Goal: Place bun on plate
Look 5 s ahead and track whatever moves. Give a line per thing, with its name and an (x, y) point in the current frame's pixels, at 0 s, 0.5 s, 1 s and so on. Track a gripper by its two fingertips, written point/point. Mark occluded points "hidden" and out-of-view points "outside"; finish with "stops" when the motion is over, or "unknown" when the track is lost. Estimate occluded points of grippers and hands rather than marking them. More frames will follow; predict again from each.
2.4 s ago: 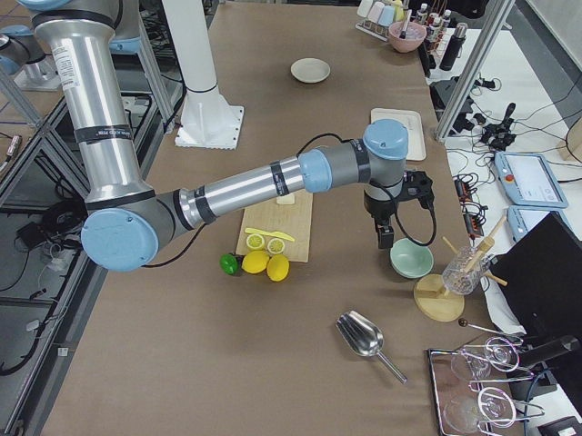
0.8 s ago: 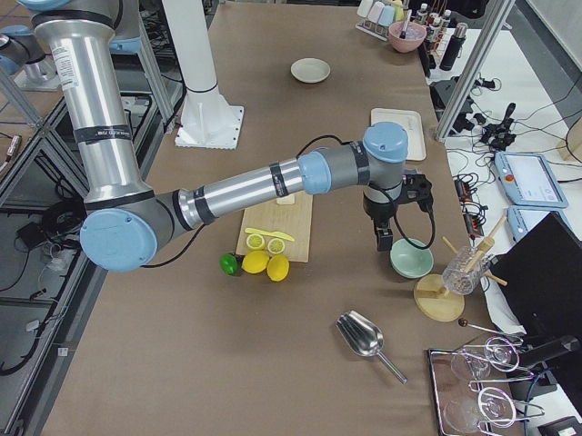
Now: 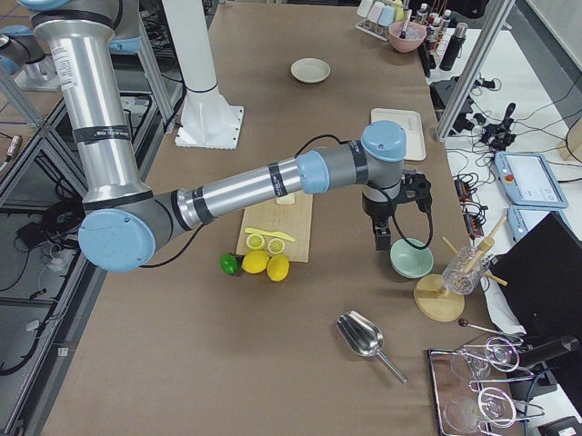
robot's left gripper: outside outside outside outside (347, 12)/(339, 16) (338, 30)/(328, 36) (332, 42)/(322, 47) (329, 53)/(319, 57) (329, 59)/(319, 63) stops
robot's right gripper: (375, 219)/(380, 248) (374, 215)/(380, 245) (373, 214)/(378, 243) (371, 213)/(376, 242) (372, 201)/(379, 230) (374, 193)/(381, 221) (372, 190)/(378, 217) (370, 190)/(376, 217) (370, 190)/(376, 217) stops

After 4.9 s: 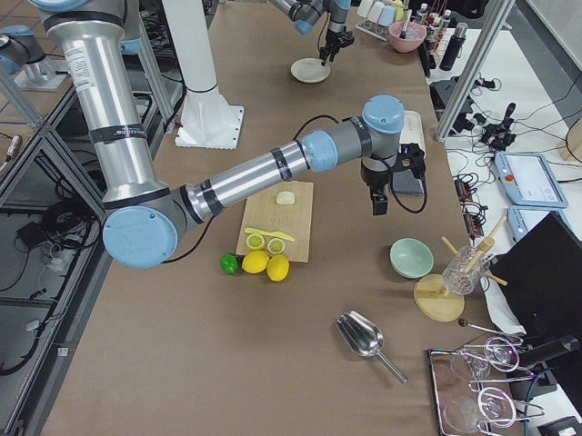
round cream plate: (310, 70) (318, 70) (326, 71) (327, 80) (321, 98) (315, 116) (313, 122) stops
robot's left gripper: (330, 63)/(322, 67) (326, 66)/(325, 66) (333, 62)/(333, 62) (345, 62)/(344, 62) (338, 81)/(338, 81) (323, 102)/(323, 102) (317, 107)/(317, 107) (329, 96)/(323, 101) (354, 59)/(347, 64) (369, 31)/(362, 37) (374, 22)/(367, 29)
robot's right gripper: (370, 186)/(377, 213) (370, 184)/(377, 211) (372, 181)/(379, 208) (372, 182)/(379, 208) (372, 181)/(379, 208) (371, 181)/(378, 208) (370, 181)/(377, 207) (372, 173)/(381, 198) (371, 171)/(379, 196) (353, 172)/(357, 194) (329, 168)/(332, 189)

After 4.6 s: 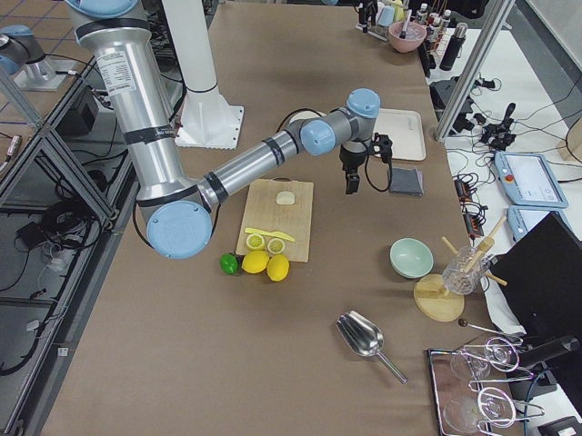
small pale bun: (286, 198) (286, 198) (286, 198) (286, 198) (286, 198) (286, 198) (293, 189) (303, 176) (313, 162) (319, 143) (326, 124)
robot's left gripper: (372, 28)/(364, 35) (373, 21)/(366, 28) (371, 16)/(363, 24) (368, 14)/(360, 22) (368, 13)/(361, 22) (367, 14)/(360, 23) (365, 12)/(358, 21) (361, 11)/(354, 20) (361, 13)/(354, 22) (364, 13)/(357, 22) (367, 6)/(361, 15)
robot's right gripper: (347, 171)/(350, 193) (323, 168)/(325, 189) (300, 173)/(302, 192) (289, 182)/(292, 200) (286, 187)/(289, 204) (284, 188)/(287, 205) (283, 193)/(286, 205) (289, 190)/(289, 193) (316, 155)/(317, 158) (330, 122)/(331, 124) (331, 112)/(332, 114)

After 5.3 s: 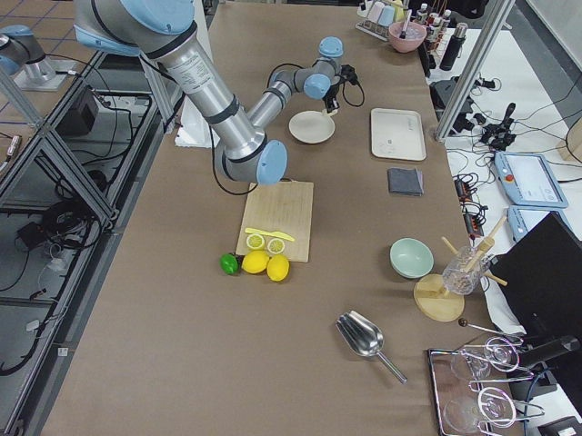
small pale bun: (330, 112) (327, 119) (323, 125) (321, 129) hidden hidden hidden hidden (321, 129) stops
robot's left gripper: (368, 3)/(363, 11) outside/(366, 5) outside/(367, 2) outside outside outside outside outside outside outside outside
robot's right gripper: (328, 111)/(329, 112) (317, 110)/(320, 114) (308, 105)/(318, 120) (313, 102)/(323, 117) (351, 111)/(360, 128) (383, 139)/(394, 158) (396, 165)/(406, 187) (399, 183)/(407, 208) (396, 194)/(402, 220) (391, 202)/(396, 229) (391, 203)/(396, 229)

